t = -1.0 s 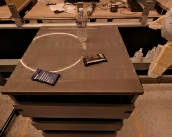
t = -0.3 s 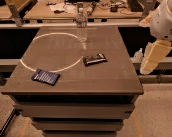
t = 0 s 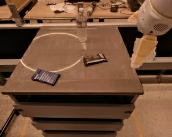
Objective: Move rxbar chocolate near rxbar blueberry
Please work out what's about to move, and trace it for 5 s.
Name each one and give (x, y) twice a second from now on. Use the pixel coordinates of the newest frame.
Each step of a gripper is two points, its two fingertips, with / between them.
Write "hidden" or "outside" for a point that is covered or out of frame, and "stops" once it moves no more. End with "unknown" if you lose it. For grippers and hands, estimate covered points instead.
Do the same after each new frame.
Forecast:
black rxbar chocolate: (95, 60) (95, 60) (95, 60) (95, 60) (95, 60) (95, 60) (95, 61) (95, 62) (95, 63) (91, 63) (87, 64)
robot gripper: (134, 67)/(129, 20) (120, 61)/(110, 21) (112, 62)/(101, 27) (107, 67)/(97, 36) (102, 71)/(94, 45) (99, 69)/(93, 52) (97, 66)/(93, 55) (97, 62)/(94, 56) (96, 58)/(94, 56) (91, 58)/(90, 57) (87, 59)/(85, 57)

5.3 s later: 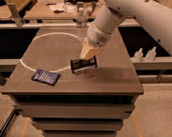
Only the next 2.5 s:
black rxbar chocolate: (84, 64) (77, 64) (67, 64) (72, 67) (73, 67) (73, 67)
robot gripper: (84, 59)/(82, 57) (74, 59)/(72, 57) (63, 60)/(61, 58) (56, 60)/(53, 58) (59, 66)/(48, 50) (64, 72)/(45, 41)

